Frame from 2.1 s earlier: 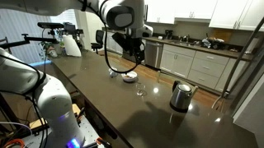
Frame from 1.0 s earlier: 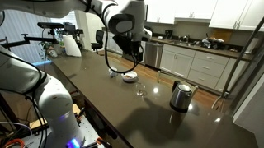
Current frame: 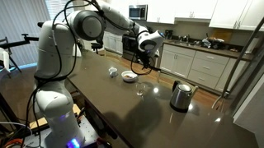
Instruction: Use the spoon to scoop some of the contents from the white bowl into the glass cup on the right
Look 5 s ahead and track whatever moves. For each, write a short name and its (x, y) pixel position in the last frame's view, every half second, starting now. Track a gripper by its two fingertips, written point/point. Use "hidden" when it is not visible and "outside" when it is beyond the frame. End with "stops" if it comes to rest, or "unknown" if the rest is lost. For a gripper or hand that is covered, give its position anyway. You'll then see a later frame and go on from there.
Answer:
gripper: (142, 69)/(136, 62) (145, 71)/(140, 64) (142, 71)/(137, 64) (139, 74)/(134, 67) (138, 76)/(133, 69) (136, 77)/(132, 70) (138, 79)/(133, 72) (140, 79)/(135, 72) (138, 77)/(134, 69) (137, 77)/(133, 69) (135, 77)/(132, 69)

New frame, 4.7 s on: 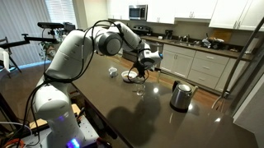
metal spoon: (134, 76) (134, 76) (134, 76) (134, 76) (134, 76) (134, 76) (134, 75) (135, 72) (135, 70) (133, 71) (131, 72)
gripper: (136, 77)/(133, 69) (135, 77)/(132, 70) (135, 78)/(132, 70) (135, 77)/(131, 70) (132, 77)/(130, 72) (131, 75)/(131, 74) (131, 74)/(131, 73) (133, 72)/(133, 71) (136, 70)/(136, 69) (134, 70)/(134, 70) (131, 71)/(130, 71)

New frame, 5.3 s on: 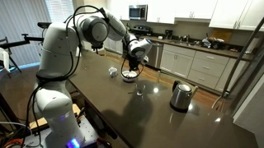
gripper: (130, 72)/(130, 71) (130, 72)/(130, 72) (130, 72)/(130, 71) (131, 71)/(131, 70) (133, 70)/(133, 69) (135, 73)/(135, 73) (137, 70)/(137, 69) (137, 70)/(137, 70) (136, 71)/(135, 71) (134, 72)/(134, 72) (130, 73)/(130, 72)

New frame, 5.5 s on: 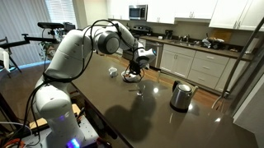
metal spoon: (130, 76) (131, 75) (132, 74) (132, 72) (133, 68) (135, 70) (141, 76) (144, 80) (145, 83) (145, 86) (145, 87)
gripper: (129, 74)/(129, 74) (132, 74)/(132, 73) (134, 73)/(133, 72) (134, 70)/(134, 69) (134, 65)/(133, 64) (133, 65)/(133, 64) (134, 68)/(133, 67) (135, 70)/(135, 69) (137, 70)/(137, 70) (139, 74)/(139, 73) (139, 75)/(139, 74)

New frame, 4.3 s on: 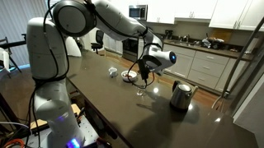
metal spoon: (145, 86) (145, 87) (145, 89) (146, 91) (146, 92) (146, 90) (144, 88) (143, 87) (142, 87) (141, 87) (140, 85)
gripper: (138, 73)/(138, 72) (139, 74)/(139, 73) (139, 77)/(139, 76) (142, 79)/(142, 78) (143, 81)/(143, 80) (143, 82)/(143, 81) (144, 82)/(144, 81) (142, 81)/(142, 81) (141, 84)/(141, 83) (140, 85)/(140, 84) (139, 83)/(139, 82)

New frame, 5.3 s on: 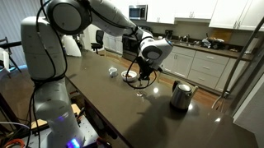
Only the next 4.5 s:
metal spoon: (140, 83) (142, 76) (138, 70) (131, 71) (129, 73) (129, 74) (129, 76) (133, 77) (140, 78) (146, 76)
gripper: (139, 81)/(139, 80) (141, 75)/(141, 74) (137, 68)/(137, 68) (130, 68)/(130, 67) (125, 71)/(125, 71) (126, 77)/(126, 76) (130, 78)/(130, 78) (134, 81)/(132, 77) (141, 81)/(136, 75) (148, 72)/(140, 67)

